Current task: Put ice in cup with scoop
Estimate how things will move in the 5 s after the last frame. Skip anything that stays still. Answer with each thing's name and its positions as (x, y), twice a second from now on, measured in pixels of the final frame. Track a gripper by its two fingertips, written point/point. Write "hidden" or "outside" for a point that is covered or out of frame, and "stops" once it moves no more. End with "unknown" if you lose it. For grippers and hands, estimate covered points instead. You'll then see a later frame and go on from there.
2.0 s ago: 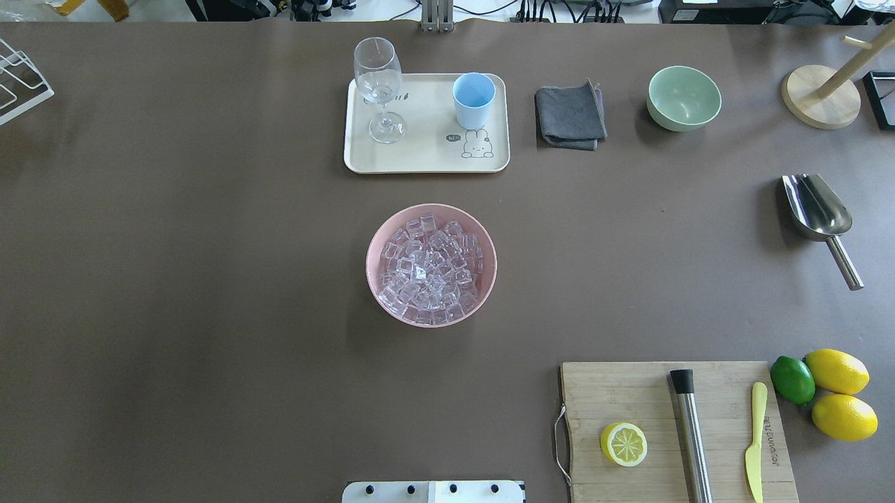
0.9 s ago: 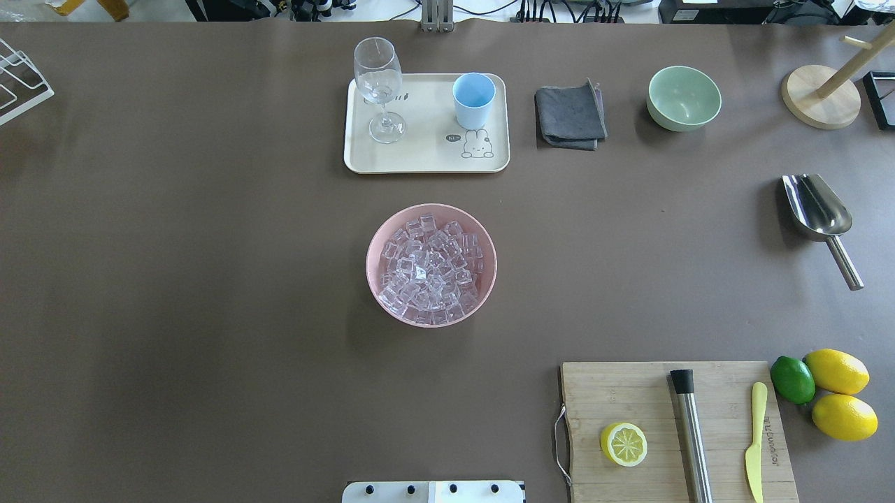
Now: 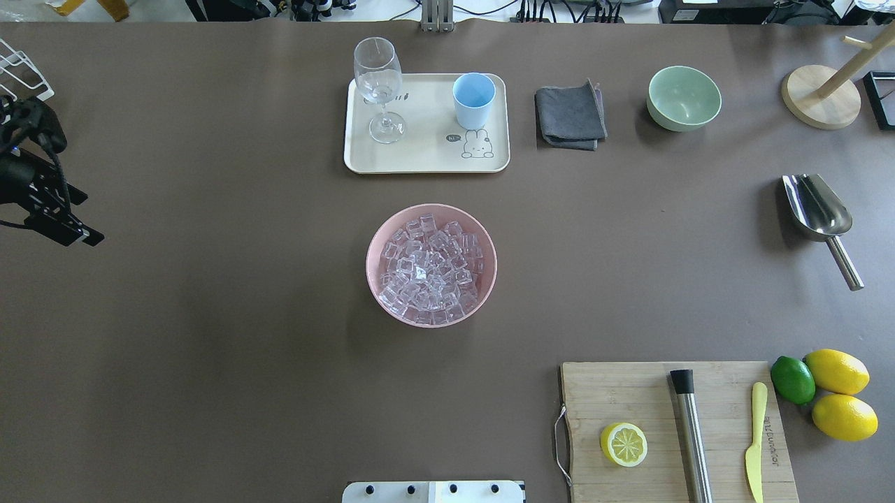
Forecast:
robot's left gripper: (88, 203)/(100, 240) (158, 232)/(158, 274) (217, 235)/(214, 280) (266, 248)/(260, 296) (315, 262)/(309, 312) (343, 258)/(342, 308) (355, 254)/(358, 303) stops
robot's right gripper: outside outside outside (868, 239)/outside (840, 253)/(893, 256) (834, 266)/(882, 265) (833, 271)/(876, 269) (830, 273)/(873, 271) (829, 275)/(867, 273) (828, 275)/(859, 273) (830, 277)/(849, 275)

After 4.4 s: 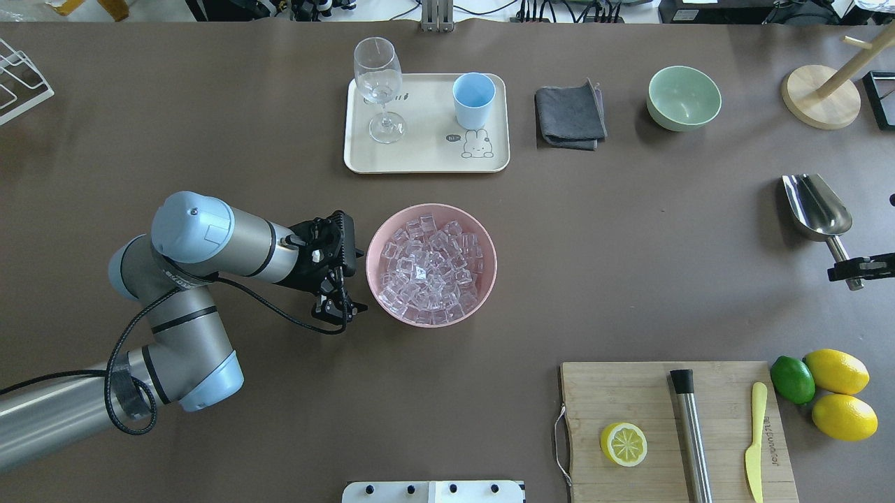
metal scoop: (821, 218) (816, 218) (810, 218) (805, 215) (797, 204) (782, 189) (744, 165) (687, 165) (641, 183) (589, 204) (532, 226)
robot's right gripper: (828, 275)/(860, 273) (828, 276)/(852, 275) (833, 277)/(844, 276) (835, 277)/(847, 274) (848, 261)/(857, 254) (850, 240)/(858, 230) (831, 192)/(835, 179) (787, 169)/(787, 154) (724, 186)/(722, 171) (651, 193)/(649, 178) (605, 210)/(603, 196)

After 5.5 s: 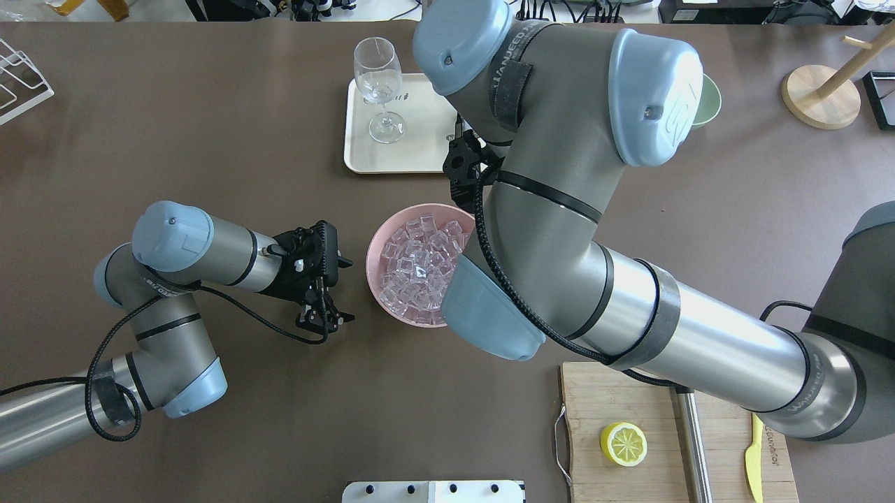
metal scoop: (512, 235) (506, 237) (492, 242) (485, 245) (480, 249) (477, 253) (476, 256) (474, 260) (466, 262) (455, 260) (450, 263)
clump of clear ice cubes: (425, 267) (425, 267) hidden hidden hidden hidden hidden (418, 267) (412, 267) (403, 266) (403, 269)
clear ice cube: (408, 245) (408, 245) hidden hidden hidden hidden hidden (401, 242) (395, 241) (385, 240) (379, 245)
robot's right gripper: (588, 220)/(585, 206) (584, 221)/(582, 208) (559, 228)/(557, 215) (563, 224)/(560, 211) (554, 231)/(551, 218) (539, 234)/(536, 221) (529, 235)/(527, 222) (542, 246)/(540, 233) (534, 250)/(531, 238) (527, 258)/(524, 245) (523, 263)/(521, 250)

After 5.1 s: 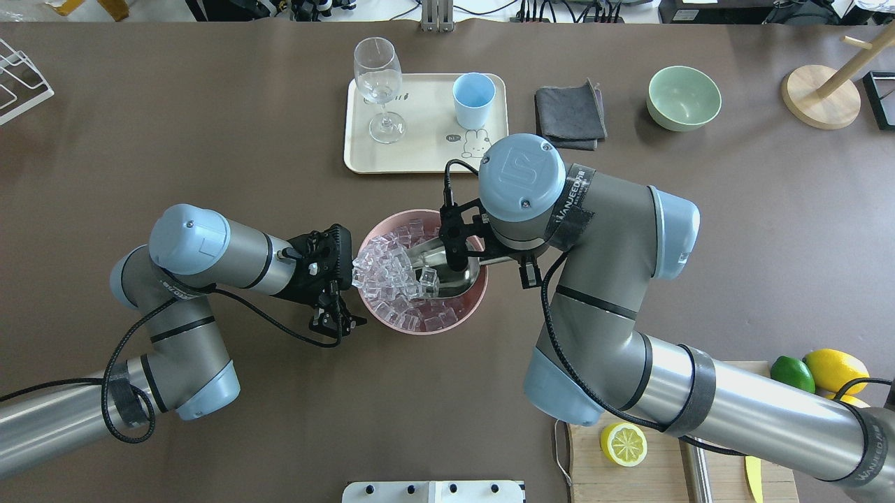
metal scoop: (449, 264) (450, 256) (457, 242) (459, 236) (460, 233) (478, 210) (527, 141) (554, 110) (552, 94) (542, 87) (535, 90)
clump of clear ice cubes: (403, 270) (408, 262) (421, 247) (424, 240) (426, 236) (445, 210) (495, 132) (523, 100) (522, 84) (513, 82) (509, 87)
clear ice cube: (378, 246) (378, 237) (397, 207) stops
robot's left gripper: (360, 271)/(361, 321) (360, 271)/(360, 321) (360, 271)/(360, 321) (360, 271)/(360, 320) (358, 269)/(359, 318) (347, 263)/(346, 312) (333, 259)/(330, 308) (320, 253)/(318, 302) (292, 235)/(295, 283) (259, 222)/(272, 263) (144, 192)/(177, 215)
robot's right gripper: (522, 264)/(519, 252) (522, 254)/(520, 242) (533, 246)/(532, 234) (536, 244)/(535, 232) (542, 241)/(541, 229) (561, 212)/(561, 201) (591, 181)/(596, 171) (614, 155)/(620, 146) (605, 134)/(611, 126) (598, 121)/(605, 112) (597, 119)/(603, 109)

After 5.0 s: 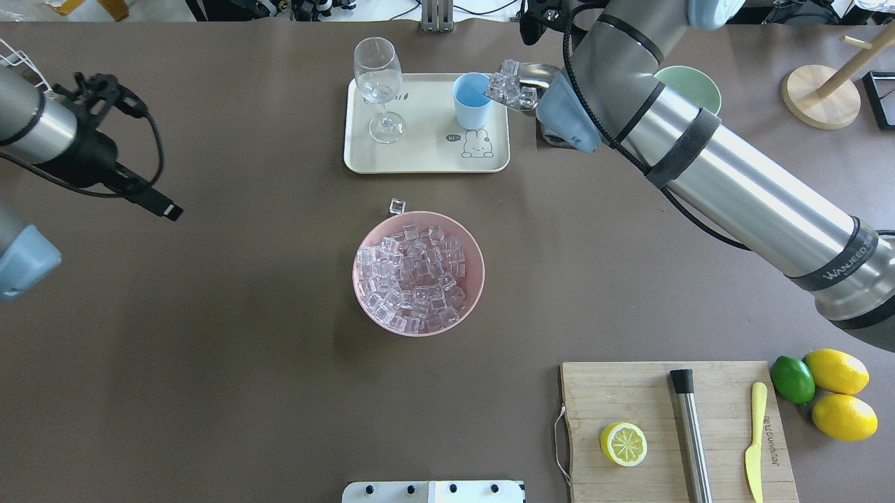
metal scoop: (536, 89) (531, 92) (527, 92) (524, 93) (522, 93) (569, 96) (680, 107) (785, 157) (834, 188) (843, 212) (845, 217)
clump of clear ice cubes: (509, 87) (504, 92) (497, 94) (487, 95) (478, 97) stops
robot's left gripper: (156, 194)/(188, 218) outside/(23, 164) outside outside outside outside stops
robot's right gripper: (597, 119)/(603, 109) (597, 120)/(603, 110) (599, 114)/(604, 103) (596, 108)/(600, 97) (597, 104)/(601, 94) (615, 102)/(619, 91) (718, 156)/(728, 147) (802, 229)/(816, 227) (837, 252)/(850, 253) (853, 274)/(866, 274) (856, 277)/(868, 278)

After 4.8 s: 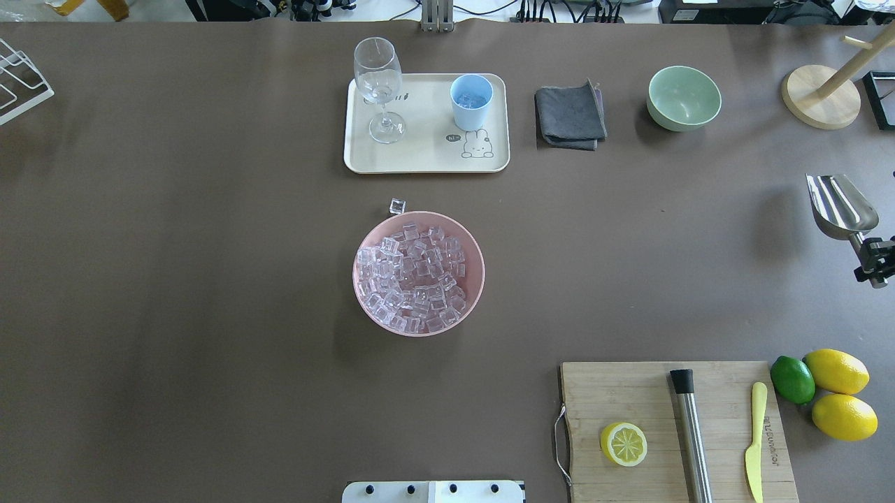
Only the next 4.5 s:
robot's right gripper: (856, 277)/(868, 277) (856, 278)/(868, 278) (856, 279)/(868, 280) (854, 279)/(866, 279) (838, 267)/(884, 269) (894, 243)/outside outside outside stops

